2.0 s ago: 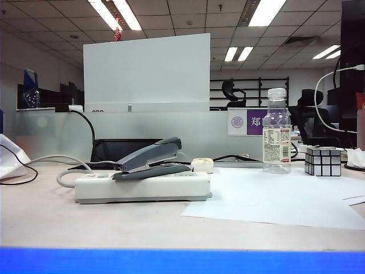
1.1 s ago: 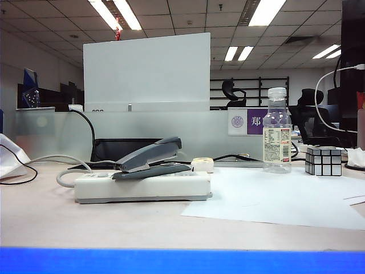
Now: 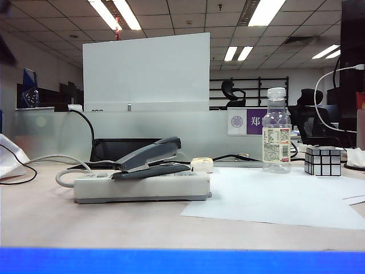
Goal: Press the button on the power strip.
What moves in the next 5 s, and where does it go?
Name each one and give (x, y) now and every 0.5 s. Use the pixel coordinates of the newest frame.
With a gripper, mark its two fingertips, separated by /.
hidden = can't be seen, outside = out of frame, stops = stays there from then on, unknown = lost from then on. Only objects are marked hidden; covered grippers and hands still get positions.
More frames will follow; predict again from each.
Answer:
robot's left gripper: (12, 59)/(12, 59) (68, 106)/(68, 106) (83, 133)/(83, 133) (100, 154)/(100, 154) (104, 166)/(104, 166) (106, 171)/(106, 171) (104, 174)/(104, 174) (109, 178)/(109, 178) (109, 148)/(109, 148) (110, 131)/(110, 131) (72, 51)/(72, 51)
robot's right gripper: outside (233, 11)/(233, 11) (210, 24)/(210, 24) (215, 31)/(215, 31) (214, 32)/(214, 32) (214, 32)/(214, 32) (214, 32)/(214, 32) (214, 32)/(214, 32) (214, 32)/(214, 32) (214, 32)/(214, 32) outside

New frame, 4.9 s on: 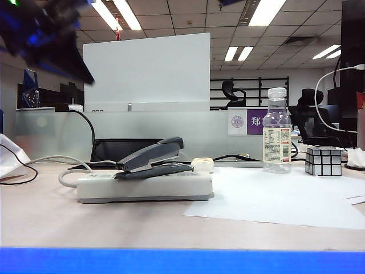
robot's left gripper: (89, 77)/(89, 77) outside outside outside outside outside outside outside outside outside outside

